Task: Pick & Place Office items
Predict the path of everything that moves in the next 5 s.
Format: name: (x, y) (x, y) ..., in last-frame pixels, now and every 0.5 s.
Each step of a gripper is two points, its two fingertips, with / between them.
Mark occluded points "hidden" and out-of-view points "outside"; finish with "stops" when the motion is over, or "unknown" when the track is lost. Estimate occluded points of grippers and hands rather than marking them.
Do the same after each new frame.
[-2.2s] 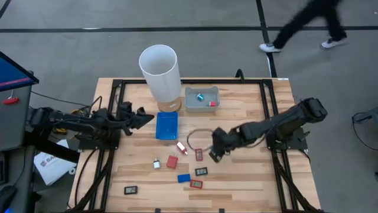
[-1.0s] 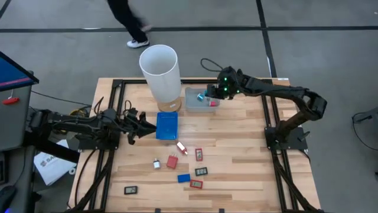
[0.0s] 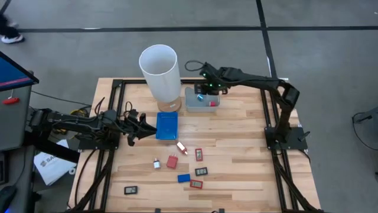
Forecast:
robot's left gripper: (157, 130)/(156, 132) (157, 130)/(156, 132) (157, 130)/(156, 132) (157, 130)/(156, 132) (157, 131)/(156, 134) (148, 134)/(145, 137) (142, 150)/(142, 152) (150, 171)/(152, 171) (150, 165)/(153, 165) (146, 162)/(155, 162) (150, 164)/(158, 164)
robot's right gripper: (202, 94)/(206, 94) (204, 96)/(209, 96) (204, 94)/(209, 94) (202, 93)/(208, 93) (197, 99)/(202, 98) (198, 105)/(203, 103) (204, 122)/(209, 119) (223, 120)/(228, 116) (228, 129)/(231, 125) (232, 135)/(235, 129) (234, 136)/(236, 131)

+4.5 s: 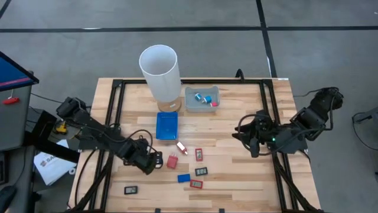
white and black charger: (157, 164) hidden hidden hidden hidden (180, 140) (182, 132) (183, 123) (179, 113) (178, 108) (178, 106)
robot's left gripper: (146, 162)/(155, 162) (150, 164)/(158, 164) (153, 165)/(160, 165) (153, 164)/(160, 164) (156, 166)/(161, 166) (178, 144)/(180, 147) (187, 128)/(185, 130) (186, 123)/(184, 124) (184, 114)/(181, 114) (177, 102)/(175, 100) (183, 105)/(181, 103)
robot's right gripper: (232, 135)/(235, 129) (234, 136)/(236, 131) (234, 136)/(236, 131) (234, 138)/(236, 133) (235, 139)/(237, 134) (232, 129)/(234, 124) (212, 123)/(215, 115) (202, 131)/(204, 121) (198, 135)/(201, 119) (193, 120)/(201, 107) (186, 123)/(194, 109)

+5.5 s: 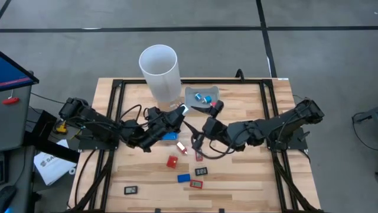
white and black charger: (183, 109) (184, 109) (184, 109) (184, 109) (189, 105) (203, 104) (213, 123) hidden hidden hidden hidden
robot's left gripper: (186, 108)/(184, 106) (187, 109)/(185, 107) (188, 109)/(185, 108) (189, 112)/(186, 111) (183, 119)/(178, 120) (159, 133)/(159, 139) (148, 148)/(148, 153) (145, 147)/(146, 151) (147, 153)/(147, 156) stops
robot's right gripper: (183, 121)/(191, 108) (181, 115)/(189, 102) (181, 117)/(187, 106) (183, 114)/(186, 108) (187, 107)/(191, 102) (205, 106)/(208, 101) (210, 120)/(214, 116) (199, 101)/(203, 100) (204, 89)/(208, 88) (203, 94)/(207, 93) (203, 91)/(209, 90)

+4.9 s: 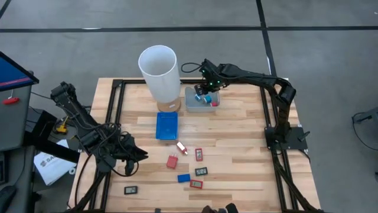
robot's right gripper: (203, 92)/(208, 90) (204, 89)/(210, 86) (211, 99)/(215, 94) (213, 138)/(214, 132) (205, 167)/(204, 160) (199, 170)/(200, 160) (185, 149)/(190, 143) (181, 150)/(188, 143) (177, 151)/(184, 145) (179, 150)/(185, 145) (180, 150)/(186, 144)

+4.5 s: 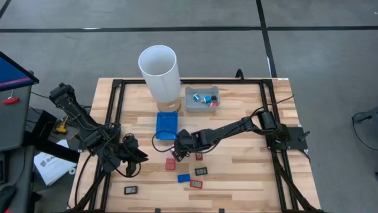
red and white charger: (177, 150) (176, 150) (176, 150) (176, 151) hidden hidden hidden (189, 149) (189, 149) (189, 149) hidden
robot's right gripper: (179, 150)/(185, 145) (180, 150)/(186, 144) (179, 147)/(186, 141) (180, 146)/(186, 141) (191, 146)/(198, 140) (184, 151)/(190, 145) (184, 146)/(191, 140) (183, 148)/(190, 141) (184, 151)/(194, 142) (186, 152)/(196, 144) (192, 148)/(197, 142)

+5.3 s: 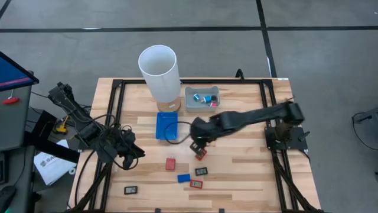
red and white charger: hidden hidden hidden (209, 99) (210, 98) (205, 100) (200, 102) (196, 104) stops
robot's left gripper: (145, 153)/(145, 156) (146, 161)/(146, 163) (150, 164)/(151, 166) (151, 164)/(151, 166) (151, 164)/(151, 166) (151, 164)/(151, 166) (150, 165)/(151, 168) (147, 173)/(148, 176) (161, 174)/(163, 176) (165, 167)/(171, 169) (174, 177)/(181, 181)
robot's right gripper: (196, 141)/(201, 135) (201, 109)/(207, 107) (207, 96)/(213, 96) (204, 97)/(210, 97) (206, 96)/(213, 95) (203, 97)/(211, 95) (205, 92)/(214, 90) (207, 110)/(214, 105) (211, 127)/(218, 121) (217, 131)/(222, 124) (232, 129)/(235, 120)

